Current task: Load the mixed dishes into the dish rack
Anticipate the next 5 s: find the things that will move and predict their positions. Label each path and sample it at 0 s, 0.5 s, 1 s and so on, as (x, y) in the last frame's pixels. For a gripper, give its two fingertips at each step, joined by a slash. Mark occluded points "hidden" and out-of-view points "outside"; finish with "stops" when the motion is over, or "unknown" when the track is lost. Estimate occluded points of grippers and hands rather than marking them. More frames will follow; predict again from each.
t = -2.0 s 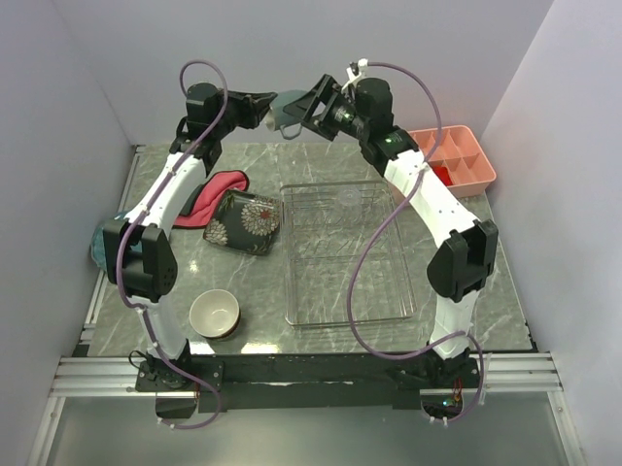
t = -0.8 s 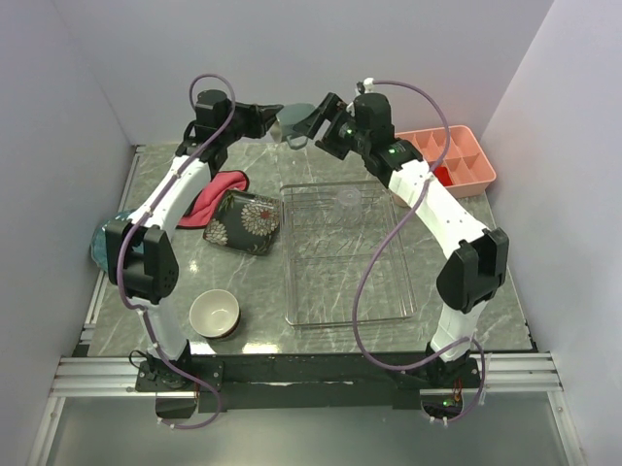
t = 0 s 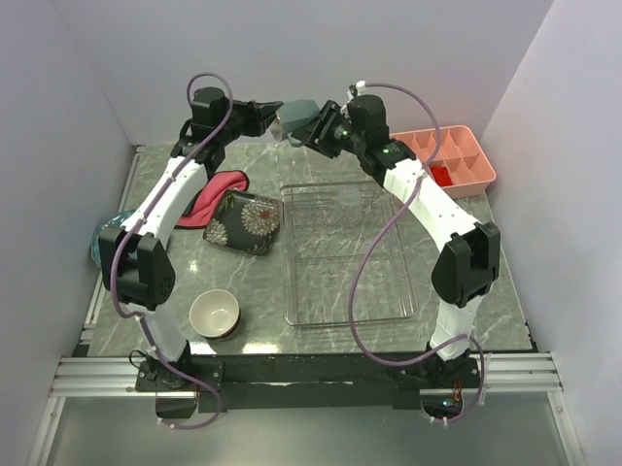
blue-gray mug: (297, 118) (300, 121) (307, 124) (318, 127) hidden hidden (313, 183) (311, 186) (310, 188) (309, 192) (305, 195)
robot's left gripper: (281, 104)/(281, 104) (282, 105)/(282, 105) (274, 132)/(275, 115) (236, 147)/(241, 132) (228, 175)/(231, 172) (203, 179)/(210, 176) (185, 182)/(193, 177) (188, 187)/(196, 183) (192, 191)/(200, 186) (194, 193)/(203, 189) (196, 196)/(205, 191)
robot's right gripper: (294, 134)/(304, 142) (306, 133)/(306, 133) (317, 143)/(319, 144) (342, 146)/(346, 146) (341, 178)/(344, 178) (329, 193)/(332, 193) (325, 199)/(328, 198) (322, 201)/(326, 200) (326, 202)/(329, 201) (326, 203)/(329, 202) (321, 210)/(331, 204)

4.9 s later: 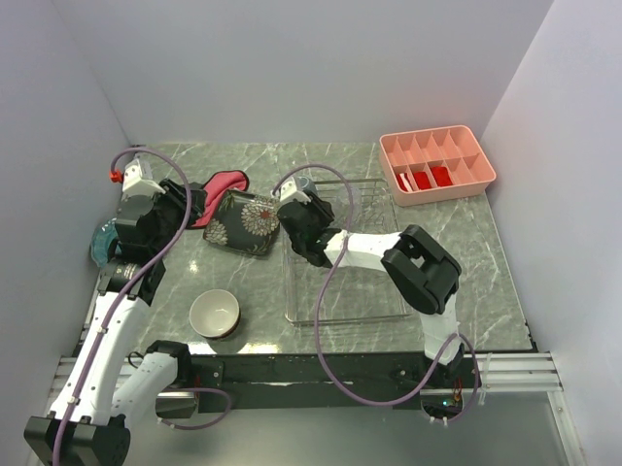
robot's left gripper: (195, 196)/(204, 191) (198, 196)/(207, 191) (203, 197)/(211, 193) (204, 197)/(211, 194) (224, 210)/(224, 210) (224, 208)/(224, 208) (222, 198)/(222, 198) (189, 194)/(221, 203) (175, 262)/(192, 276) (193, 288)/(203, 303) (203, 295)/(205, 298)
robot's right gripper: (321, 207)/(329, 203) (317, 210)/(332, 197) (323, 209)/(341, 195) (324, 193)/(324, 193) (287, 180)/(287, 180) (304, 198)/(304, 198) (311, 192)/(311, 192) (332, 187)/(360, 171) (348, 217)/(374, 201) (349, 226)/(374, 211) (350, 225)/(375, 210)

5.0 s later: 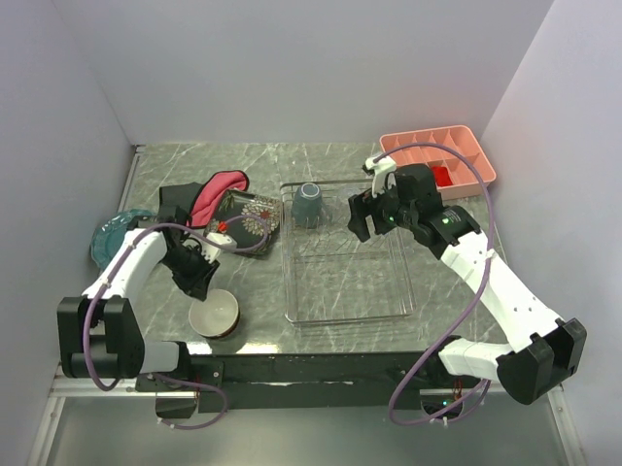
red bowl with white interior: (214, 314) (214, 283) (249, 250) (321, 257) (360, 261) (365, 270) (351, 285) (367, 279) stops
robot's left gripper: (202, 295)/(205, 298) (202, 271)/(202, 272) (247, 219)/(247, 220) (317, 226)/(318, 227) (357, 242)/(357, 244) (367, 250)/(367, 251) (351, 260)/(350, 268) (343, 246)/(338, 270) (278, 115)/(308, 142) (193, 160)/(232, 170) (177, 182)/(216, 187)
robot's right gripper: (350, 225)/(375, 210) (353, 223)/(379, 208) (389, 209)/(420, 205) (413, 217)/(444, 218) (416, 228)/(447, 229) (414, 234)/(445, 235) (410, 237)/(440, 238) (400, 227)/(427, 224) (349, 258)/(369, 243) (339, 292)/(356, 281) (344, 294)/(351, 290)

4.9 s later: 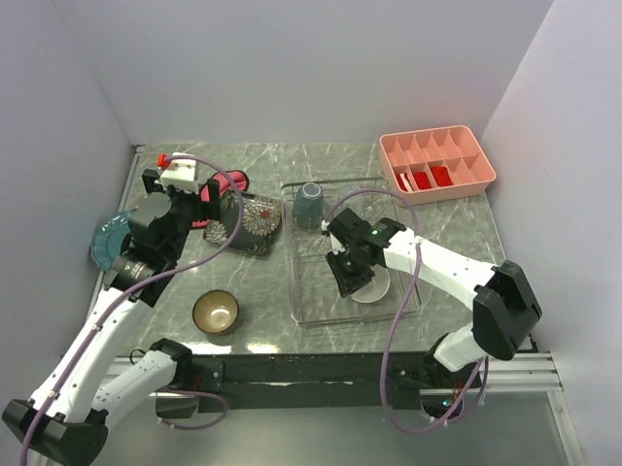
red bowl with white interior: (366, 281) (375, 276) (341, 265) (317, 278) (324, 278) (320, 275) (313, 273) (313, 273) (313, 273) hidden (331, 247)
robot's left gripper: (177, 179)/(216, 185) (181, 182)/(220, 188) (186, 180)/(224, 188) (194, 186)/(229, 196) (196, 187)/(231, 197) (195, 186)/(231, 196) (191, 187)/(228, 198) (172, 183)/(211, 192) (144, 187)/(186, 190) (138, 190)/(178, 190) (177, 187)/(212, 195)
robot's right gripper: (342, 295)/(349, 292) (354, 283)/(354, 283) (330, 267)/(330, 267) (318, 272)/(318, 272) (328, 268)/(328, 268) (349, 243)/(357, 243) (338, 256)/(347, 248) (311, 290)/(315, 267) (305, 298)/(311, 271) (307, 287)/(308, 284) (318, 264)/(318, 264)

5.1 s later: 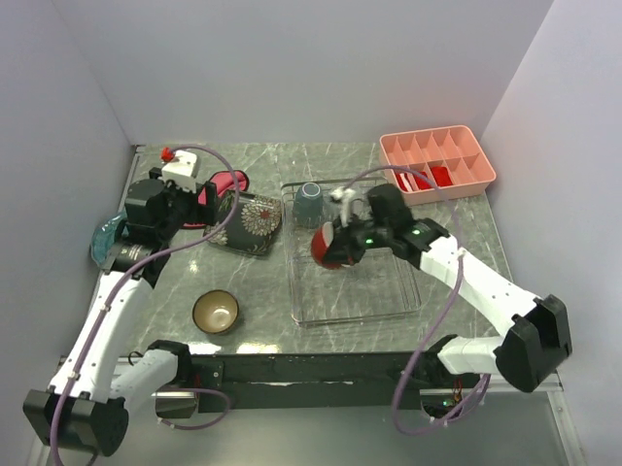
red bowl with white interior: (331, 247) (322, 274) (330, 271) (343, 265) (367, 268) stops
dark patterned bowl with tan interior: (216, 313) (216, 313) (216, 313) (216, 313) (216, 313) (216, 313) (216, 313) (216, 313) (216, 313) (235, 300) (306, 254)
robot's left gripper: (183, 188)/(217, 197) (190, 192)/(222, 201) (190, 192)/(222, 201) (194, 190)/(226, 200) (193, 197)/(224, 209) (164, 224)/(200, 233) (141, 213)/(180, 209) (137, 205)/(175, 197) (140, 202)/(177, 194) (135, 201)/(169, 192) (172, 185)/(203, 183)
robot's right gripper: (322, 259)/(322, 259) (320, 272)/(320, 272) (328, 266)/(328, 266) (347, 253)/(354, 253) (373, 243)/(385, 238) (313, 296)/(314, 275) (241, 322)/(231, 299) (222, 334)/(213, 315) (232, 346)/(225, 330) (234, 327)/(234, 327) (312, 244)/(312, 244)

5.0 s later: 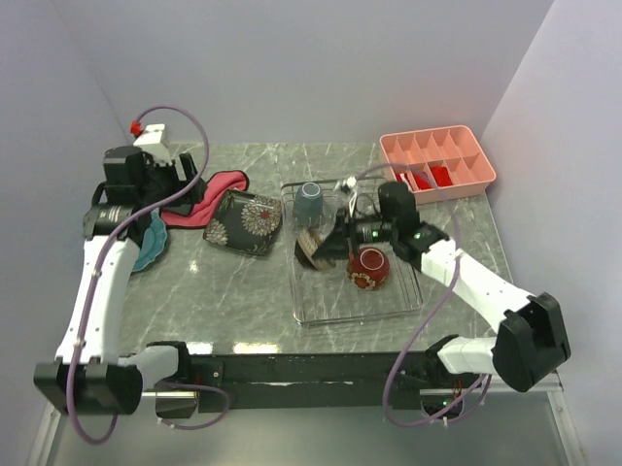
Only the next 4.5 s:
dark patterned bowl with tan interior: (312, 249) (312, 271) (313, 281) (314, 272) (310, 264) (313, 269) (314, 267) (313, 268) (312, 271) (306, 276)
robot's left gripper: (176, 186)/(206, 184) (184, 176)/(215, 177) (188, 173)/(220, 176) (193, 173)/(225, 176) (195, 169)/(226, 173) (192, 167)/(224, 171) (186, 171)/(220, 175) (179, 172)/(213, 175) (181, 174)/(215, 176) (191, 179)/(223, 183)
robot's right gripper: (312, 254)/(312, 254) (314, 269)/(314, 269) (311, 271)/(311, 271) (320, 248)/(327, 249) (344, 254)/(348, 252) (304, 248)/(309, 241) (292, 269)/(304, 258) (296, 272)/(303, 267) (307, 275)/(307, 275) (309, 270)/(309, 270)

